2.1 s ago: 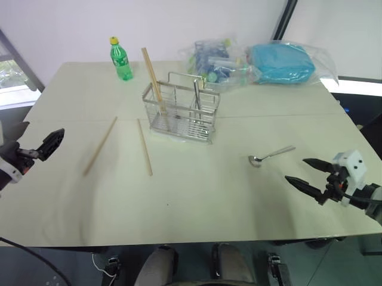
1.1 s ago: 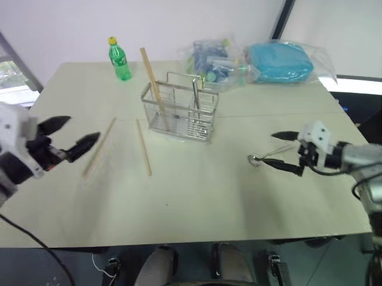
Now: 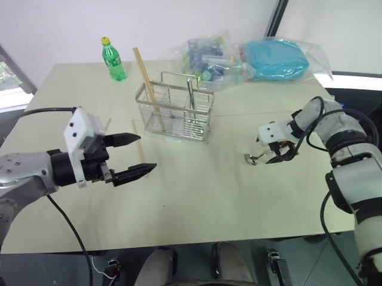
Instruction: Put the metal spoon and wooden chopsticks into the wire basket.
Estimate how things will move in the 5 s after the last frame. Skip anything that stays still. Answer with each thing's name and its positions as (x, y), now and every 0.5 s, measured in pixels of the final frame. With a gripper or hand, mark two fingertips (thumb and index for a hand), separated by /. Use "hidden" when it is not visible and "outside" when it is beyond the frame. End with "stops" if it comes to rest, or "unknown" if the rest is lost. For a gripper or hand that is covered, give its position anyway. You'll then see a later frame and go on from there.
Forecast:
metal spoon: (266, 153) (258, 152) (232, 150) (213, 106) (195, 55) (195, 108) (201, 111) (202, 111) stops
wooden chopstick: (95, 148) (94, 148) (96, 147) (95, 148) (93, 148) (93, 148) (94, 148) (95, 147) (96, 147) (81, 127) (83, 79)
left gripper: (141, 137)/(157, 164) (138, 124)/(155, 151) (130, 114)/(149, 140) (126, 104)/(145, 129) (124, 94)/(144, 119) (111, 89)/(134, 110) (86, 106)/(107, 112) (88, 133)/(102, 131) (96, 140)/(105, 137) (78, 119)/(82, 116) (72, 61)/(75, 60)
right gripper: (257, 141)/(266, 163) (252, 151)/(253, 154) (229, 148)/(229, 151) (211, 106)/(211, 109) (193, 56)/(192, 58) (204, 49)/(191, 58) (218, 56)/(209, 76) (215, 110)/(214, 139) (217, 122)/(215, 149) (221, 122)/(218, 149) (222, 123)/(218, 148)
human hand: outside (361, 86)/(367, 89) (371, 89)/(376, 91) outside (371, 94)/(374, 97) (359, 91)/(362, 94) (351, 91)/(355, 94) (374, 100)/(377, 101) outside outside outside

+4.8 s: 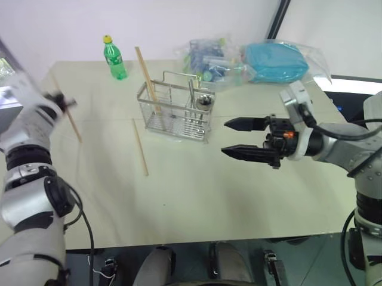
wooden chopstick: (66, 107) (107, 37) (148, 48) (145, 66) (142, 83) (140, 101) (145, 98) stops
wooden chopstick: (150, 88) (155, 88) (155, 88) (158, 88) (160, 88) (155, 91) (149, 97) stops
wooden chopstick: (152, 88) (157, 88) (157, 88) (160, 87) (163, 87) stops
left gripper: (58, 96)/(62, 95) (91, 10)/(95, 8) (142, 26)/(146, 24) (134, 47)/(140, 46) (127, 68)/(134, 68) (119, 89)/(128, 89) (118, 83)/(131, 84) (121, 49)/(138, 48) (114, 87)/(131, 86) (123, 132)/(138, 131) (138, 134)/(145, 133)
right gripper: (224, 124)/(221, 150) (220, 121)/(214, 145) (229, 122)/(220, 143) (228, 121)/(219, 142) (227, 121)/(218, 141) (226, 120)/(218, 141) (228, 119)/(220, 139) (230, 119)/(221, 138) (229, 124)/(221, 144) (230, 132)/(221, 151) (232, 134)/(222, 153)

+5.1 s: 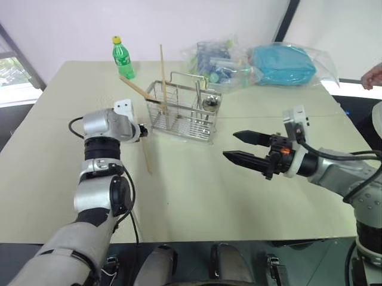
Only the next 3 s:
metal spoon: (209, 111) (210, 111) (213, 112) (210, 111) (211, 111) (204, 111) (201, 111)
wooden chopstick: (147, 97) (149, 96) (151, 95) (149, 96) (150, 96) (141, 97) (137, 98)
wooden chopstick: (146, 146) (133, 138) (88, 25) (149, 33) (171, 81) (162, 82) (159, 82)
wooden chopstick: (147, 96) (149, 95) (151, 95) (149, 95) (150, 95) (141, 97) (137, 97)
wooden chopstick: (164, 86) (165, 86) (168, 86) (165, 86) (168, 86) (160, 87) (156, 87)
left gripper: (140, 133)/(145, 132) (128, 122)/(132, 121) outside (140, 1)/(144, 0) (137, 2)/(164, 0) (98, 31)/(122, 49) (82, 72)/(101, 98)
right gripper: (233, 134)/(223, 153) (233, 131)/(223, 150) (235, 129)/(225, 147) (237, 131)/(226, 148) (241, 129)/(228, 145) (253, 117)/(240, 133) (259, 109)/(247, 127)

